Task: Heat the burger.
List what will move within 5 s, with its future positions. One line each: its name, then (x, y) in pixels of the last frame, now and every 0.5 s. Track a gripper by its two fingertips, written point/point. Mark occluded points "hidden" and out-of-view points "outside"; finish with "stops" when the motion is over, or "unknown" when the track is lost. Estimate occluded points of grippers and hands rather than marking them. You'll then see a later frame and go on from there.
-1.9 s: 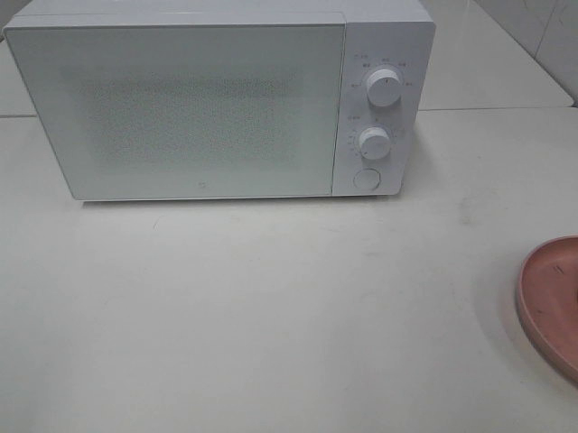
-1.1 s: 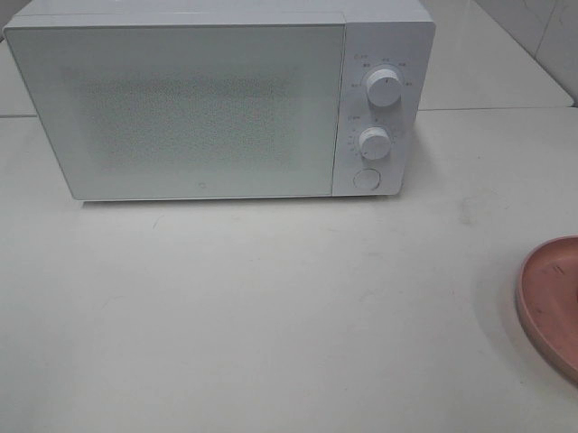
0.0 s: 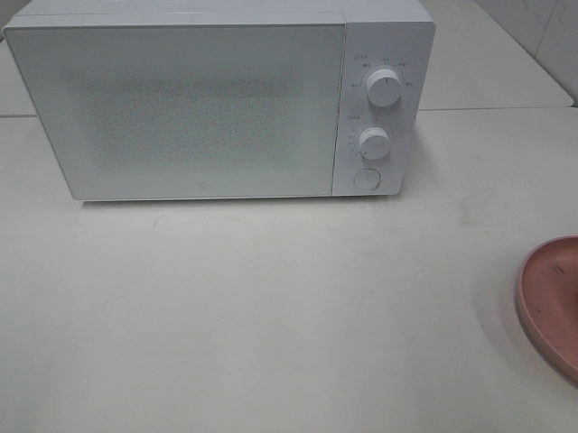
black robot gripper: outside outside outside (480, 93)/(485, 83) (449, 129)/(454, 120) (417, 165)/(424, 157) (393, 193)/(401, 186) (397, 189)/(405, 188) (413, 188)/(416, 194) (413, 191)/(414, 200) (403, 192)/(404, 200)

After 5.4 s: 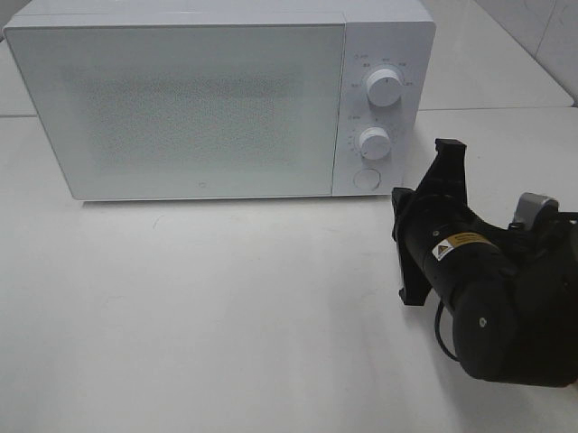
white microwave door: (186, 111) (186, 111) (186, 111) (186, 111) (186, 111) (184, 119) (157, 161) (133, 188) (125, 193) stops
black robot gripper: (396, 192)/(396, 200) (379, 185)/(380, 193) (369, 177)/(370, 185) (365, 175)/(366, 182) (363, 176)/(364, 183) (365, 175)/(365, 183) (365, 175)/(366, 182) (364, 173)/(365, 181) (370, 181)/(371, 190) (362, 205)/(365, 211) (357, 255)/(363, 255)

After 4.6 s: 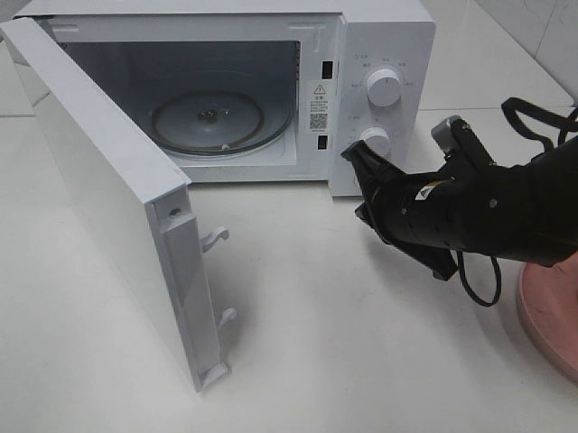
black robot gripper: (358, 210)/(361, 216) (357, 266)/(364, 264) (411, 302)/(439, 301) (507, 285)/(553, 281) (541, 281)/(576, 276) (527, 299)/(576, 293) (503, 320)/(576, 310) (491, 339)/(567, 321) (500, 344)/(555, 329) (519, 339)/(543, 327) (539, 335)/(553, 323)

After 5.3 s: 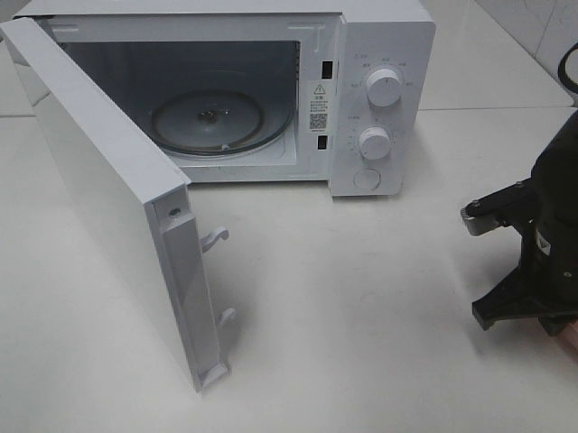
pink plate: (576, 295) (576, 277) (576, 263) (576, 253) (565, 239) (518, 222) (472, 215) (437, 213) (404, 210) (383, 206) (373, 227)
burger: hidden hidden hidden hidden (560, 192) (518, 183) (463, 177) (418, 175) (377, 172) (356, 170) (345, 195)
black robot gripper: (551, 334)/(563, 320) (557, 320)/(569, 308) (571, 314)/(576, 300) (576, 317)/(576, 302) (562, 311)/(564, 295) (525, 298)/(525, 281) (494, 289)/(494, 272) (474, 283)/(474, 266) (456, 274)/(456, 258) (447, 260)/(448, 245) (452, 270)/(453, 254)

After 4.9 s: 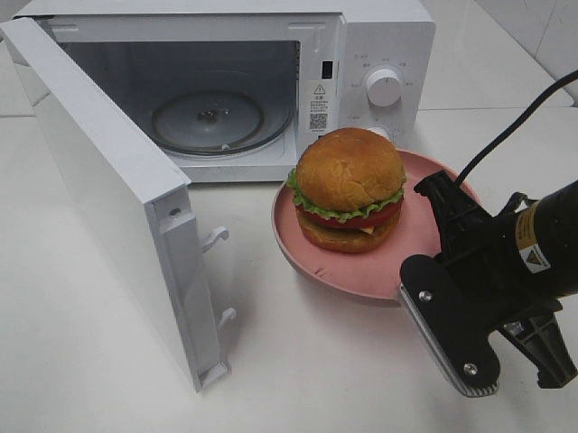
pink plate: (377, 223) (363, 228) (353, 211) (335, 191) (305, 171) (267, 158) (238, 147) (222, 136) (209, 126) (201, 119) (197, 113)
burger: (348, 190) (335, 197) (323, 179) (306, 156) (278, 136) (242, 126) (216, 116) (202, 106) (191, 97) (184, 92) (180, 86)
black robot gripper: (452, 269)/(453, 253) (448, 262)/(450, 247) (440, 240)/(442, 225) (421, 217)/(423, 202) (383, 193)/(385, 179) (338, 180)/(340, 166) (303, 166)/(305, 154) (282, 152)/(284, 141) (263, 141)/(265, 129) (249, 134)/(251, 123) (238, 130)/(240, 119)

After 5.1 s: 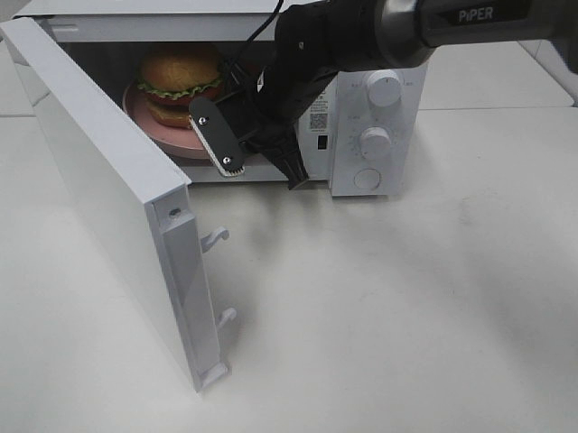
black robot gripper: (236, 129)/(238, 118) (230, 129)/(232, 118) (227, 134)/(229, 116) (230, 146)/(234, 112) (253, 164)/(255, 108) (273, 174)/(276, 104) (294, 183)/(296, 99) (366, 212)/(379, 123) (437, 240)/(461, 146) (508, 269)/(544, 170) (576, 284)/(576, 180)

